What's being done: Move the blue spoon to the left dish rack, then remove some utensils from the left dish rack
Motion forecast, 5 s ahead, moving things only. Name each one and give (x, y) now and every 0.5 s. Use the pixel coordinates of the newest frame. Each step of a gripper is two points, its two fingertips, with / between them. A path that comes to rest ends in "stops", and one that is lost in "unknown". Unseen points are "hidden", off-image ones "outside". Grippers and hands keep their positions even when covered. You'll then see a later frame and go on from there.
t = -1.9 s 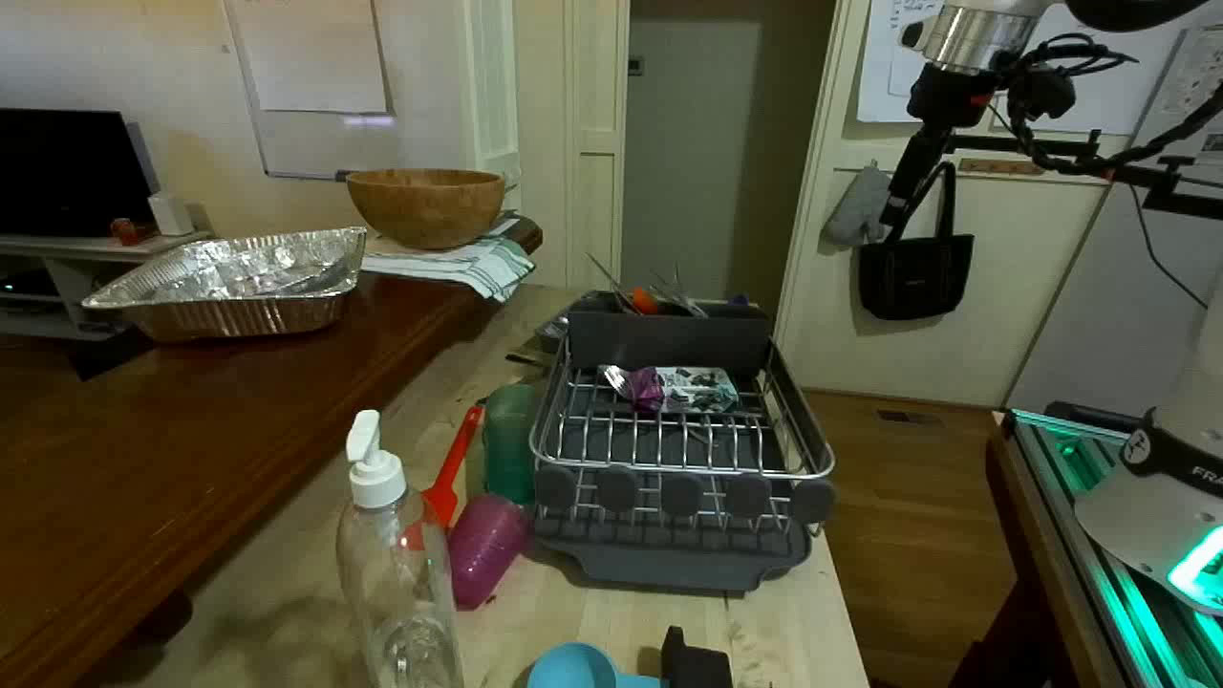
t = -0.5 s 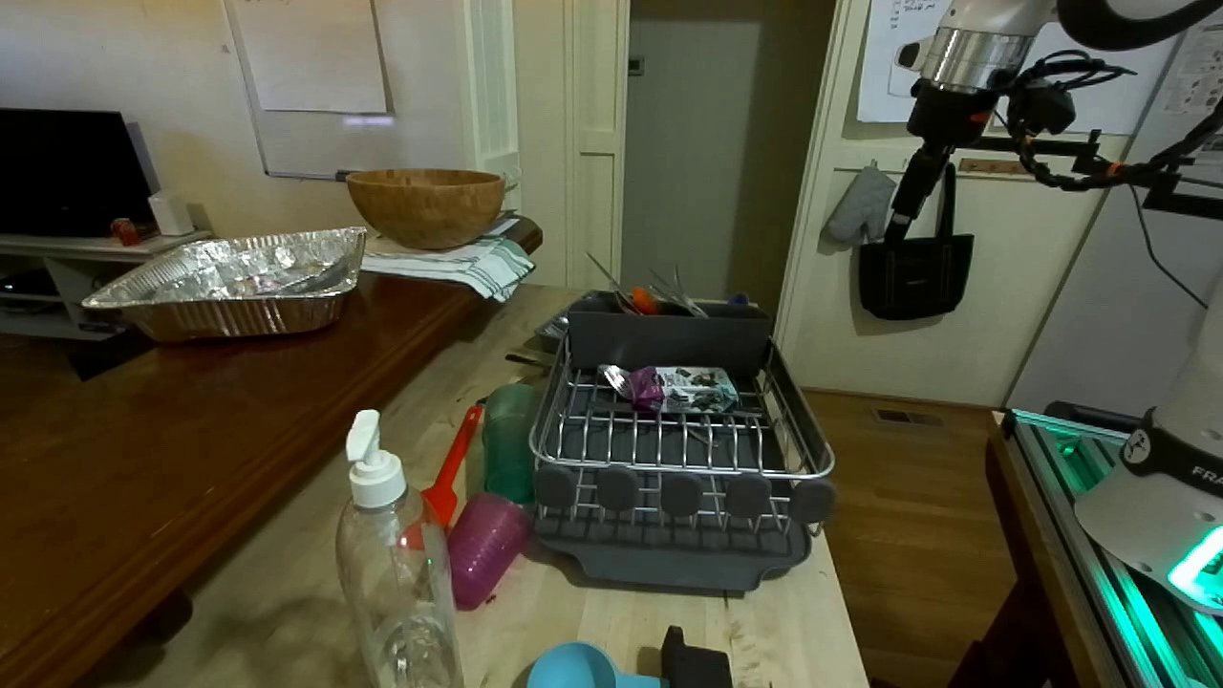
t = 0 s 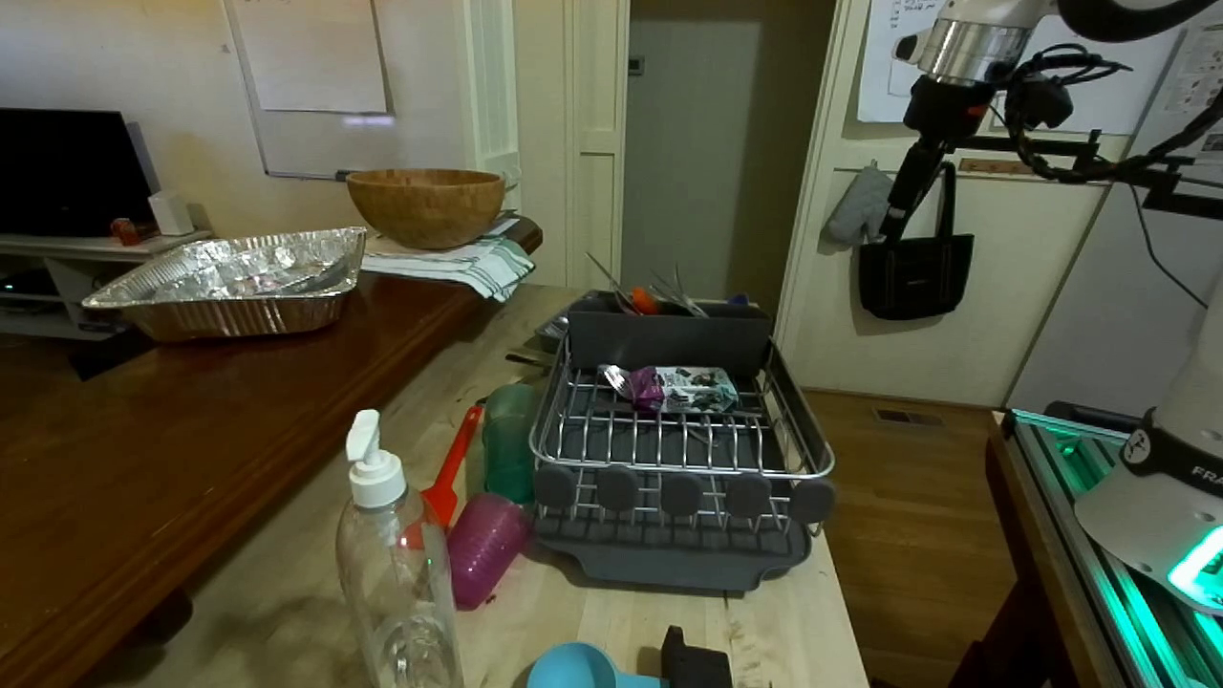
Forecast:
gripper: (900, 214)/(887, 236) (849, 220)/(837, 238) (790, 225)/(766, 240) (775, 215)/(748, 231) (730, 221)/(701, 242) (711, 212)/(681, 228) (715, 223)/(690, 240) (713, 230)/(693, 247) (711, 254)/(693, 273) (706, 258)/(688, 278) (704, 286)/(691, 309)

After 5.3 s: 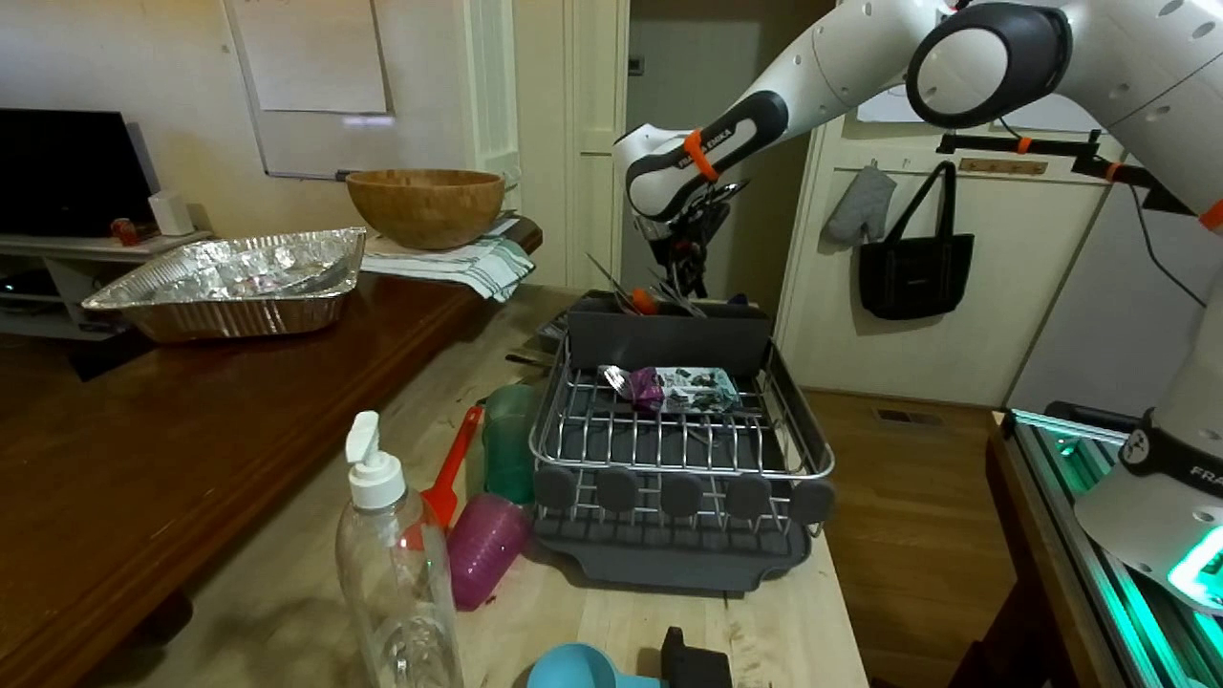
blue spoon with black grip: (669, 313) (669, 313) (671, 299) (680, 274) (691, 251) (710, 279) (736, 345) stops
gripper: (702, 297)/(690, 318) (697, 310)/(690, 323) (693, 310)/(690, 315) (698, 266)/(695, 269) (709, 243)/(707, 246) (706, 219)/(705, 222) (700, 207)/(699, 209) (722, 235)/(716, 241) (744, 258)/(726, 276) (731, 280)/(707, 294) (725, 286)/(708, 302)

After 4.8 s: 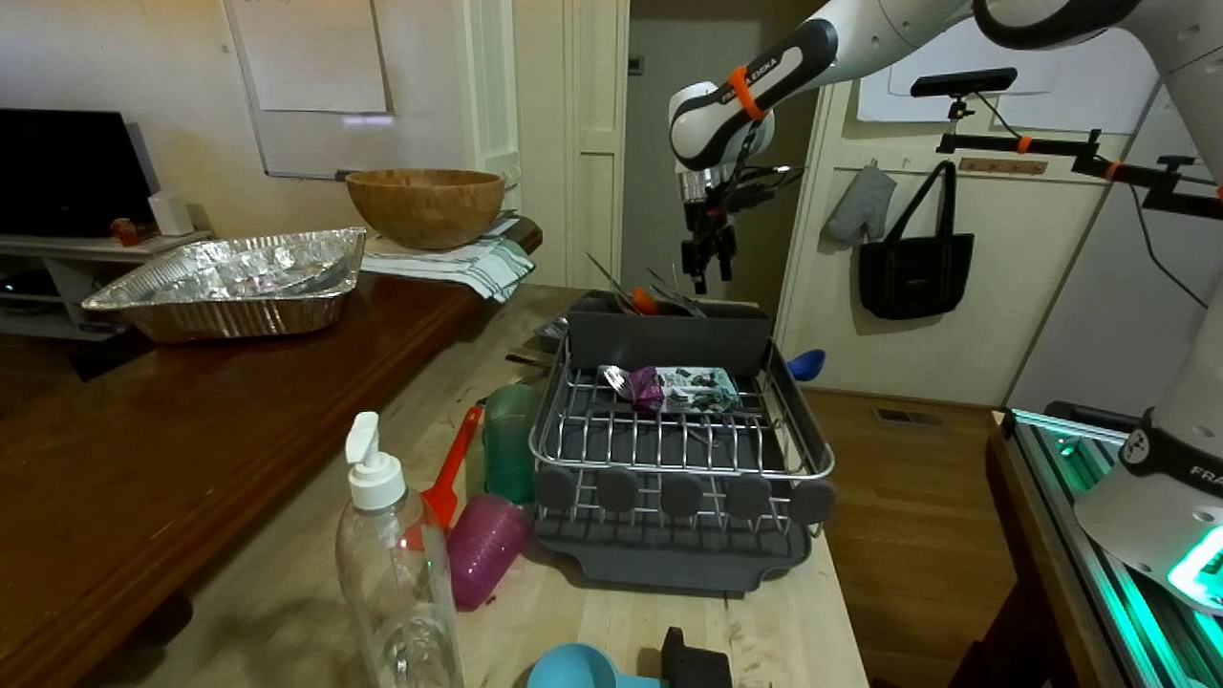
gripper: (727, 280)/(704, 294) (729, 298)/(721, 317) (742, 303)/(746, 322) (743, 304)/(749, 323) (741, 309)/(747, 327) (723, 318)/(725, 336) (708, 310)/(705, 331) (703, 314)/(702, 335) (698, 314)/(696, 334) (690, 312)/(687, 325) (693, 313)/(691, 325)

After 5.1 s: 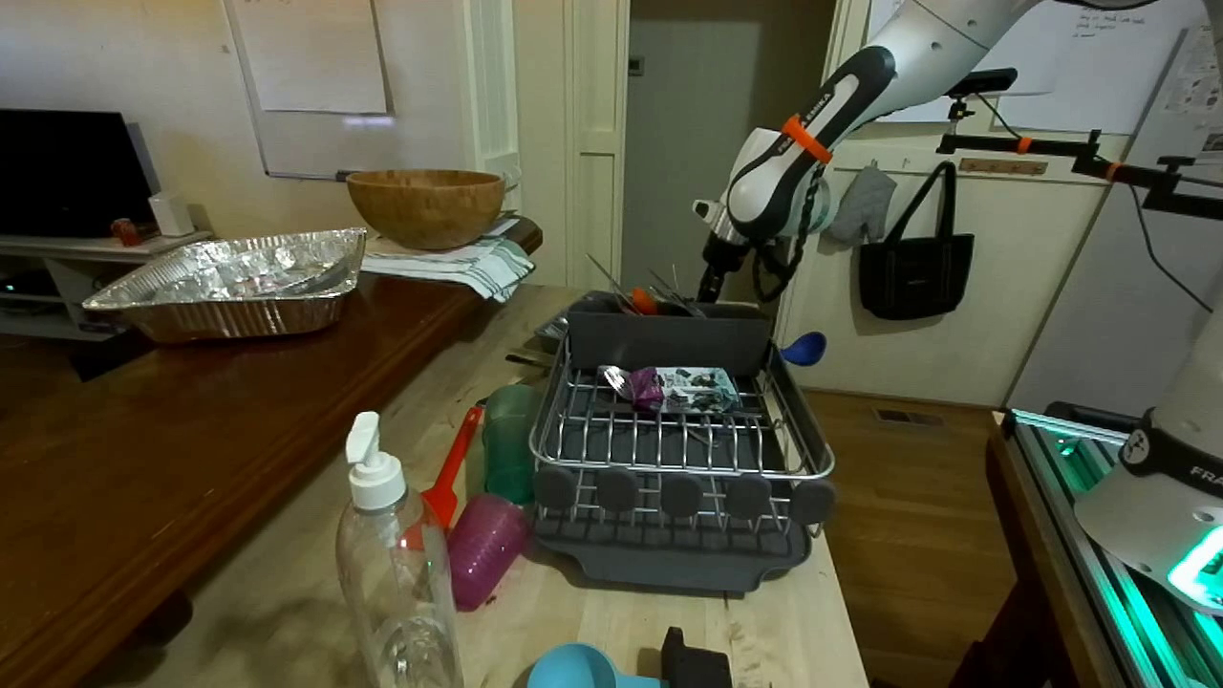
blue spoon with black grip: (740, 334) (765, 299) (788, 267) (815, 240) (837, 248) (866, 299) (890, 329) (896, 354) (828, 373) (765, 378) (724, 381)
gripper: (696, 312)/(694, 324) (712, 286)/(714, 296) (725, 245)/(731, 255) (748, 221)/(761, 232) (769, 237)/(786, 249) (797, 302)/(819, 317) (802, 330)/(832, 350) (794, 343)/(821, 363) (738, 362)/(742, 382) (665, 325)/(660, 348) (617, 365)/(619, 392)

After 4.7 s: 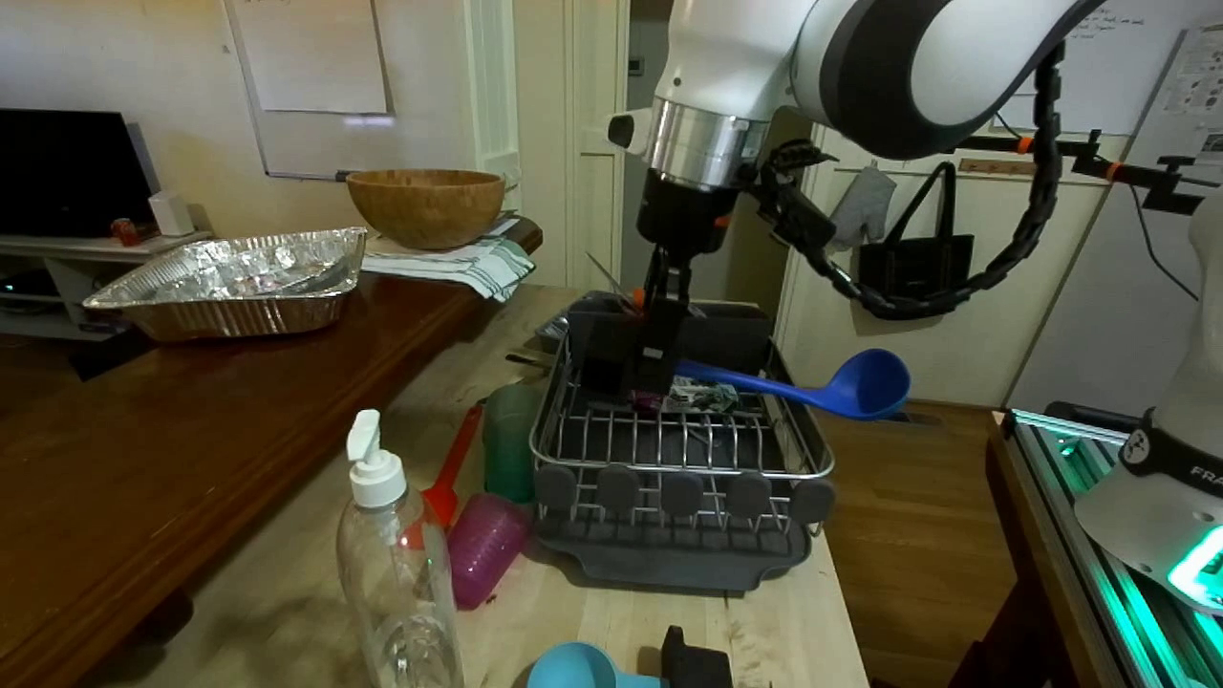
blue spoon with black grip: (740, 376) (710, 385) (681, 394) (661, 411) (660, 437) stops
gripper: (647, 344)/(646, 370) (584, 367)/(586, 395) (566, 377)/(575, 403) (587, 380)/(593, 404) (587, 407)/(590, 438) (615, 324)/(605, 356) (686, 198)/(666, 208) (708, 185)/(688, 194) (719, 203)/(701, 216) (715, 219)/(703, 241) (721, 232)/(712, 255)

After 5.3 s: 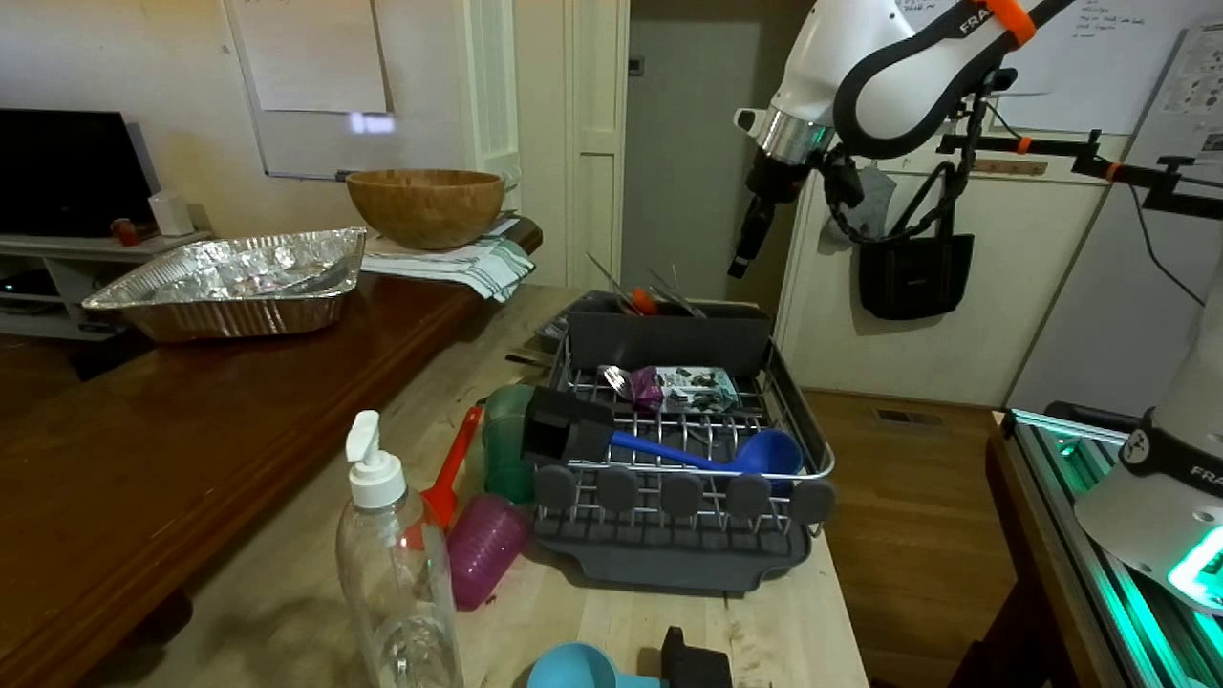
silver metal utensil: (690, 312) (690, 312) (690, 312) (690, 312) (690, 312) (690, 312) (690, 312) (690, 312) (691, 313) (685, 308) (673, 281)
thin metal utensil: (686, 310) (686, 310) (686, 310) (686, 310) (686, 310) (686, 310) (686, 310) (686, 310) (686, 308) (685, 290) (678, 264)
gripper: (740, 251)/(734, 276) (738, 281)/(739, 310) (724, 281)/(723, 310) (696, 277)/(691, 306) (704, 269)/(692, 295) (702, 284)/(692, 312) (697, 288)/(688, 317) (688, 283)/(678, 312) (684, 295)/(674, 313) (672, 300)/(669, 305) (653, 265)/(651, 268)

